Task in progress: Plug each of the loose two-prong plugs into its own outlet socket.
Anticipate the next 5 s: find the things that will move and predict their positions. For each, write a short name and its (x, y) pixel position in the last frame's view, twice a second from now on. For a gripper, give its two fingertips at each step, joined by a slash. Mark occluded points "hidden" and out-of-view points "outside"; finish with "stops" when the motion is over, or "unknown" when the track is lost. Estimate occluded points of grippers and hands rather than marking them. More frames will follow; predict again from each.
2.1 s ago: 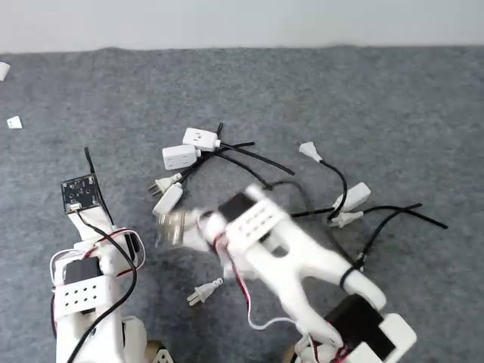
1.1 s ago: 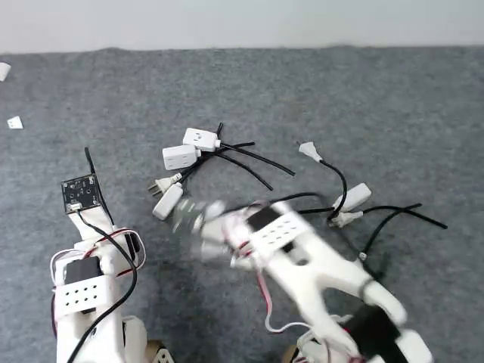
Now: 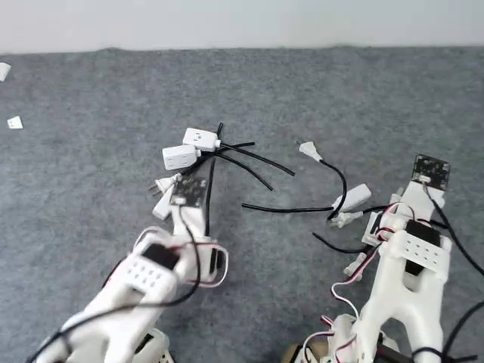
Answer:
left gripper: (196, 255)/(219, 258) (204, 250)/(231, 251) (197, 251)/(239, 255) (175, 255)/(216, 253) (177, 245)/(203, 247) (161, 237)/(185, 238) (181, 241)/(205, 245) (191, 248)/(215, 253) (178, 241)/(202, 243) (166, 231)/(191, 231) (168, 219)/(191, 220)
right gripper: (376, 238)/(389, 243) (374, 238)/(389, 243) (369, 237)/(387, 242) (363, 236)/(383, 240) (365, 233)/(384, 237) (384, 224)/(402, 234) (383, 225)/(400, 234) (377, 224)/(395, 233) (360, 223)/(379, 229) (340, 238)/(360, 236) (349, 253)/(371, 253)

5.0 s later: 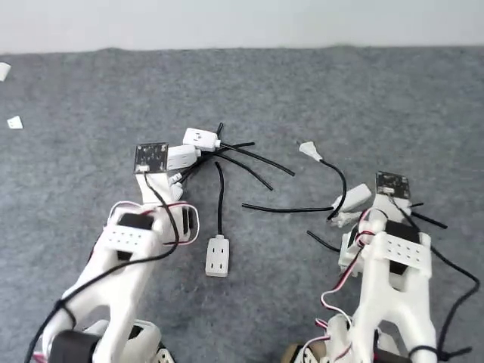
right gripper: (349, 253)/(371, 253) (346, 255)/(368, 256) (349, 255)/(371, 260) (352, 256)/(373, 263) (354, 256)/(375, 265) (352, 255)/(373, 264) (350, 255)/(371, 263) (351, 255)/(371, 264) (348, 254)/(369, 267) stops

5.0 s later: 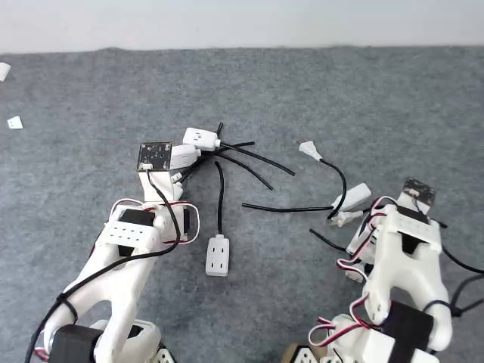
white two-prong plug with black cord: (355, 271) hidden (398, 185) hidden hidden hidden hidden hidden hidden hidden hidden
left gripper: (168, 219)/(185, 220) (168, 219)/(185, 220) (168, 222)/(185, 222) (168, 222)/(184, 224) (169, 223)/(185, 229) (174, 228)/(187, 238) (174, 232)/(188, 242) (165, 221)/(179, 228) (156, 210)/(171, 214) (150, 204)/(165, 205) (150, 205)/(164, 206)
right gripper: (354, 258)/(368, 269) (359, 244)/(374, 250) (390, 174)/(410, 179) (325, 179)/(342, 175) (247, 247)/(258, 234) (234, 241)/(245, 229) (231, 222)/(244, 211) (224, 226)/(238, 216) (218, 230)/(232, 221) (214, 233)/(229, 224) (213, 234)/(229, 225)

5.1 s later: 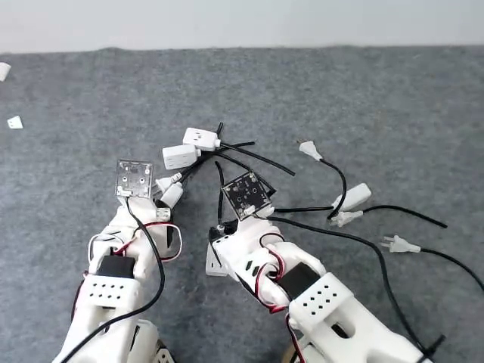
white outlet socket with black cord: (217, 256) (218, 257) (222, 265) (232, 275) (234, 277) (234, 277) (234, 277) hidden hidden hidden hidden
right gripper: (213, 234)/(229, 225) (212, 234)/(227, 226) (213, 246)/(228, 237) (223, 266)/(237, 257) (226, 273)/(240, 263) (226, 285)/(240, 274) (219, 291)/(234, 279) (226, 288)/(241, 276) (271, 263)/(287, 255) outside outside

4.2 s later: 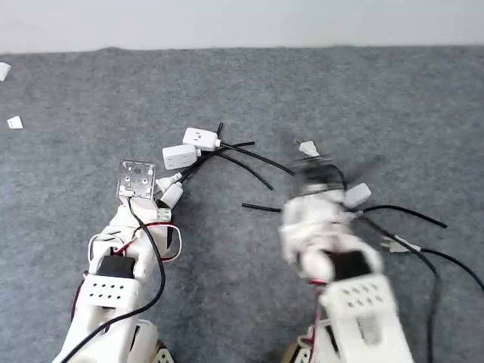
white two-prong plug with black cord: (166, 184) (166, 184) (166, 184) (166, 184) (166, 184) (166, 184) (166, 184) (166, 184) (162, 177) (159, 171) (160, 172)
white outlet socket with black cord: (168, 201) (168, 201) (168, 201) (168, 201) (168, 201) (168, 201) (168, 201) (168, 201) (160, 193) (154, 186) (155, 188)
left gripper: (150, 205)/(165, 206) (151, 205)/(165, 207) (151, 205)/(165, 207) (151, 206)/(166, 207) (151, 207)/(166, 208) (151, 208)/(166, 210) (141, 198)/(160, 197) (141, 188)/(165, 190) (141, 187)/(164, 190) (140, 185)/(164, 191) (140, 182)/(161, 196)
right gripper: (301, 246)/(318, 241) outside outside outside outside (433, 231)/(451, 244) (358, 244)/(380, 248) (349, 247)/(371, 249) stops

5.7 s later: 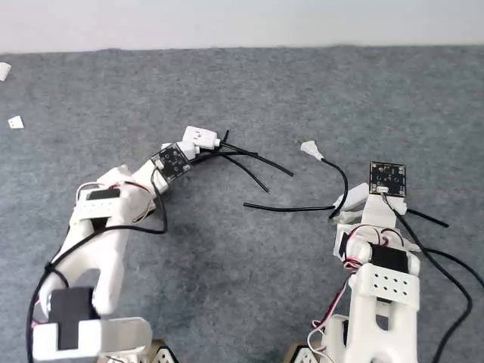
white outlet socket with black cord: (201, 138) (203, 134) (204, 129) (204, 129) (204, 129) (205, 128) (205, 125) (206, 120) stops
white outlet socket with black cord: (180, 153) (181, 147) (182, 144) (182, 144) (182, 143) (182, 140) (180, 136) (178, 130) (178, 129) (175, 125) (176, 124)
left gripper: (135, 182)/(150, 204) (137, 173)/(152, 197) (139, 171)/(155, 194) (140, 172)/(156, 197) (140, 171)/(157, 197) (139, 164)/(156, 189) (138, 160)/(154, 183) (136, 156)/(152, 178) (137, 149)/(154, 172) (133, 140)/(148, 159) (130, 141)/(146, 161)

